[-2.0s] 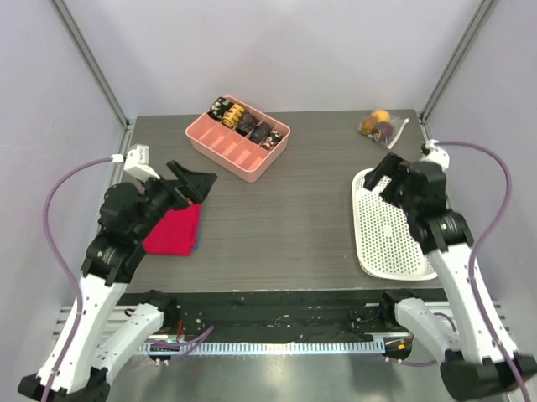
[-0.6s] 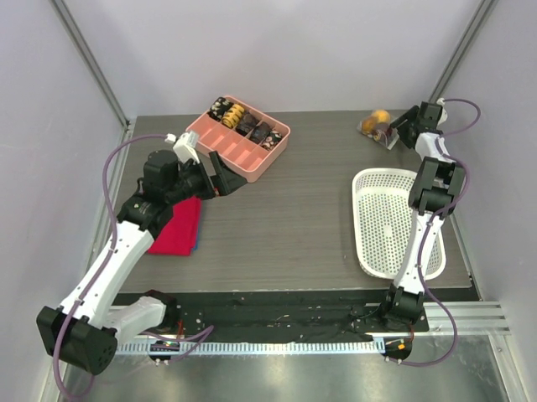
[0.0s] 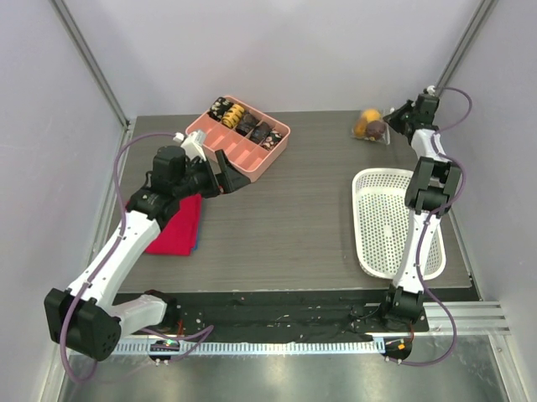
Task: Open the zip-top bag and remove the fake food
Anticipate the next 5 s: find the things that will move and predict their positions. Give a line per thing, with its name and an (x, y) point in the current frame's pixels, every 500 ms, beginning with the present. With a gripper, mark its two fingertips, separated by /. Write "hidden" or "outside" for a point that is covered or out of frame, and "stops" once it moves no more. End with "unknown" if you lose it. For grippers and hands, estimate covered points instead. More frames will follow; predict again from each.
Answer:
clear polka-dot zip-top bag: (372, 126) (320, 143) (288, 213) (282, 209) (281, 210) (274, 215) (272, 224) (277, 250) (278, 255) (276, 254) (274, 242)
dark red fake fruit: (376, 130) (324, 147) (297, 214) (291, 209) (291, 210) (283, 214) (278, 223) (276, 242) (276, 246) (276, 246) hidden
yellow-orange fake fruit: (371, 116) (306, 135) (273, 212) (266, 209) (265, 212) (259, 215) (258, 226) (266, 260) (269, 267) (270, 267) hidden
brownish-orange fake food: (361, 128) (311, 155) (289, 228) (283, 225) (282, 225) (273, 227) (266, 232) (262, 245) (261, 247) hidden (255, 248)
robot's left gripper: (228, 185)/(249, 180) (235, 180)/(253, 176) (251, 178)/(268, 176) (259, 192)/(269, 191) (267, 193)/(271, 193) (268, 192)/(268, 192) (267, 196)/(267, 196) (267, 203)/(273, 204) (271, 231)/(282, 237) (272, 248)/(282, 258) (282, 250)/(290, 262)
robot's right gripper: (383, 118)/(383, 119) (321, 118)/(322, 118) (286, 198)/(287, 198) (281, 192)/(281, 192) (278, 193)/(278, 193) (272, 192)/(279, 186) (271, 205)/(280, 196) (284, 192)/(302, 188) (298, 232)/(319, 236) (283, 242)/(297, 246) (284, 240)/(284, 240)

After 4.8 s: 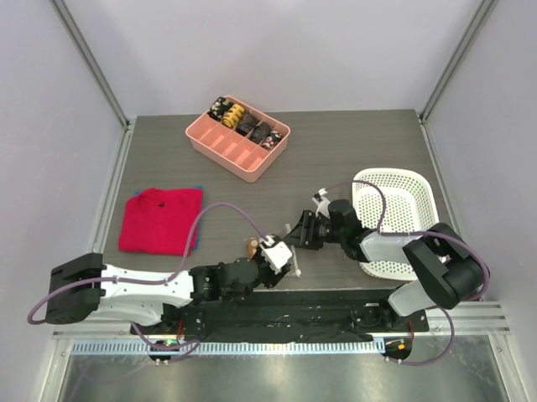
clear polka-dot zip-top bag: (274, 253) (275, 228) (281, 221) (285, 222) (285, 238) (282, 247) (272, 250) (264, 235) (262, 220) (265, 220) (269, 220)
dark red fake fruit: hidden (274, 222) (279, 221) (284, 221) (279, 232) (273, 241) (266, 244) (259, 231) (257, 218) (260, 219) (261, 219)
yellow-orange fake fruit: hidden (276, 235) hidden hidden (291, 245) (285, 253) (273, 259) (267, 244) (268, 226) (273, 226) (280, 224)
brownish-orange fake food: (255, 248) hidden hidden hidden hidden hidden (247, 249) (243, 238) (241, 228) (244, 229) hidden
robot's left gripper: (281, 250)/(290, 261) (280, 244)/(291, 256) (277, 235)/(290, 246) (275, 225)/(295, 243) (251, 196)/(270, 210) (266, 219)/(278, 232) (274, 230)/(274, 231) (261, 207)/(261, 207) (256, 197)/(256, 197) (258, 196)/(258, 196) (260, 200)/(260, 200)
robot's right gripper: (282, 241)/(290, 244) (282, 220)/(282, 220) (288, 213)/(288, 214) (283, 207)/(283, 207) (278, 229)/(278, 229) (276, 236)/(276, 236) (278, 236)/(278, 236) (282, 226)/(296, 217) (290, 227)/(300, 214) (289, 222)/(294, 210) (287, 215)/(288, 214)

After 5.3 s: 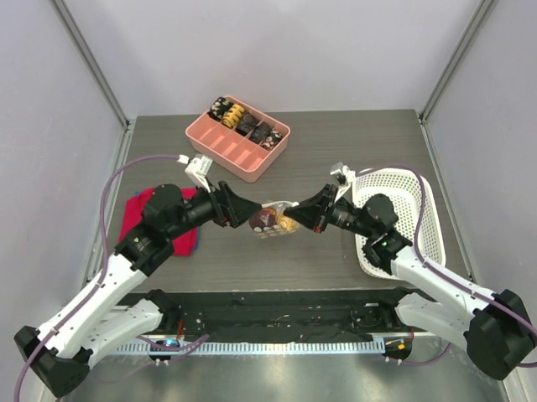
clear polka-dot zip-top bag: (274, 219) (268, 242) (270, 246) (268, 243) (274, 245) (278, 246) (281, 247) (279, 245) (278, 241) (283, 241) (283, 244)
dark red fake fruit: (263, 219) (257, 240) (260, 247) (260, 246) (267, 246) (270, 247) (272, 249) (271, 247) (271, 243) (274, 247) (275, 250)
yellow-orange fake fruit: (286, 222) (282, 246) (286, 249) (284, 243) (292, 246) (297, 248) (299, 249) (299, 248) (299, 242) stops
robot's left gripper: (246, 200)/(261, 205) (266, 218)/(276, 231) (275, 230)/(277, 234) (275, 229)/(275, 229) (280, 228)/(280, 228) (278, 220)/(283, 228) (289, 219)/(292, 223) (291, 222)/(291, 222) (269, 233)/(269, 233) (249, 249)/(249, 249) (247, 219)/(255, 225)
robot's right gripper: (285, 210)/(285, 209) (281, 233)/(282, 232) (281, 236)/(281, 235) (281, 235)/(285, 224) (282, 230)/(282, 225) (283, 232)/(283, 232) (282, 234)/(282, 234) (281, 232)/(281, 232) (285, 221)/(285, 221) (282, 219)/(282, 219) (282, 232)/(282, 232)

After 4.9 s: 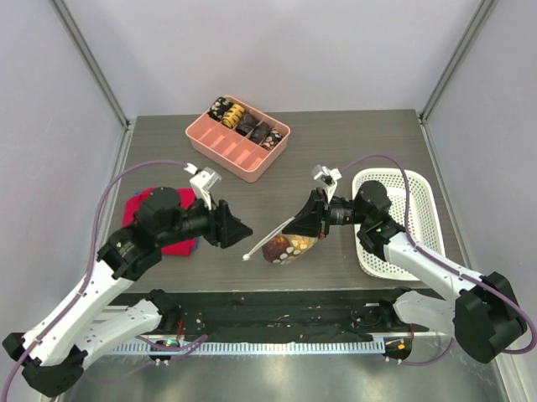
clear polka-dot zip-top bag: (284, 243) (283, 250) (283, 250) (280, 250) (272, 243) (266, 236) stops
dark red fake fruit: (275, 249) (274, 258) (274, 258) (272, 257) (266, 251) (265, 244) stops
yellow-orange fake fruit: (301, 240) (300, 247) (300, 247) (297, 247) (284, 239) (271, 228) hidden hidden (270, 225) hidden hidden
robot's left gripper: (243, 223)/(254, 230) (266, 228)/(270, 233) (271, 233)/(274, 238) (275, 237)/(277, 240) (268, 229)/(268, 229) (273, 227)/(273, 227) (275, 225)/(275, 225) stops
robot's right gripper: (282, 229)/(282, 229) (280, 237)/(280, 237) (280, 237)/(280, 237) (280, 236)/(280, 236) (275, 226)/(282, 215) (279, 217)/(296, 220) (277, 225)/(293, 229) (288, 229)/(289, 229) (289, 229)/(297, 229) (285, 219)/(295, 219) (276, 226)/(276, 227)

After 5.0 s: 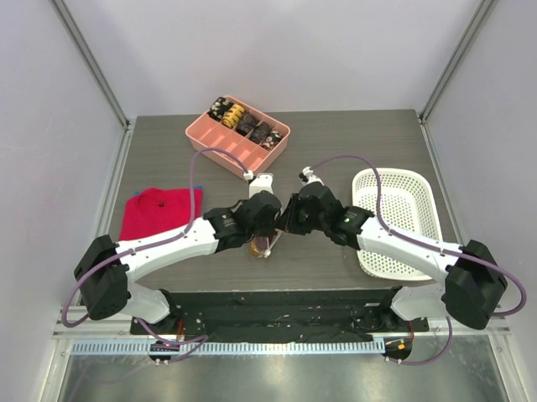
clear polka-dot zip-top bag: (266, 234) (265, 236) (257, 239) (250, 240) (250, 240) (249, 239) (250, 239) (253, 237) stops
dark red fake fruit: (264, 240) (264, 241) (259, 244) hidden (260, 239) (258, 238) (260, 235) hidden (268, 231) (281, 231) (309, 229)
brownish-orange fake food: (257, 247) (254, 247) (243, 247) hidden hidden hidden hidden hidden hidden hidden hidden
robot's left gripper: (272, 222)/(272, 222) (272, 221)/(274, 221) (253, 225)/(255, 225) (245, 237)/(245, 237) (247, 235)/(247, 235) (243, 243)/(243, 243) (244, 228)/(244, 228) (253, 231)/(253, 231) (254, 236)/(254, 236) (254, 236)/(254, 236) (252, 234)/(263, 233)
robot's right gripper: (276, 226)/(276, 226) (272, 234)/(276, 235) (267, 239)/(279, 240) (260, 242)/(271, 243) (263, 246)/(268, 247) (258, 242)/(271, 244) (258, 242)/(271, 243) (257, 240)/(273, 241) (261, 233)/(271, 234) (271, 237)/(283, 237) (329, 212)/(344, 218)

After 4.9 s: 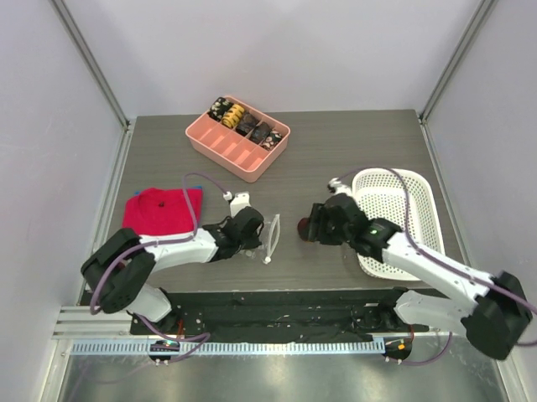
clear polka-dot zip-top bag: (255, 237) (258, 239) (259, 237) (256, 235) (264, 232) (267, 233) (270, 235) (269, 239) (262, 245) (255, 246) (253, 248)
dark red fake fruit: (309, 229) hidden (399, 245) hidden hidden hidden hidden hidden hidden hidden hidden
yellow-orange fake fruit: hidden hidden (245, 219) (240, 218) (250, 218) (254, 220) hidden hidden hidden (239, 239) (241, 241)
robot's left gripper: (254, 237)/(257, 237) (272, 224)/(288, 226) (269, 234)/(283, 239) (269, 238)/(270, 238) (274, 230)/(274, 230) (276, 231)/(276, 231) (279, 231)/(279, 231) (280, 229)/(280, 229) (280, 226)/(280, 226) (238, 217)/(238, 217) (228, 233)/(228, 233)
robot's right gripper: (304, 232)/(319, 234) (387, 205)/(399, 217) (375, 209)/(400, 228) (333, 217)/(355, 225) (301, 240)/(301, 240) (283, 229)/(283, 229) (276, 233)/(276, 233) (276, 236)/(276, 236) (279, 238)/(279, 238) (271, 243)/(271, 243) (264, 245)/(265, 245)

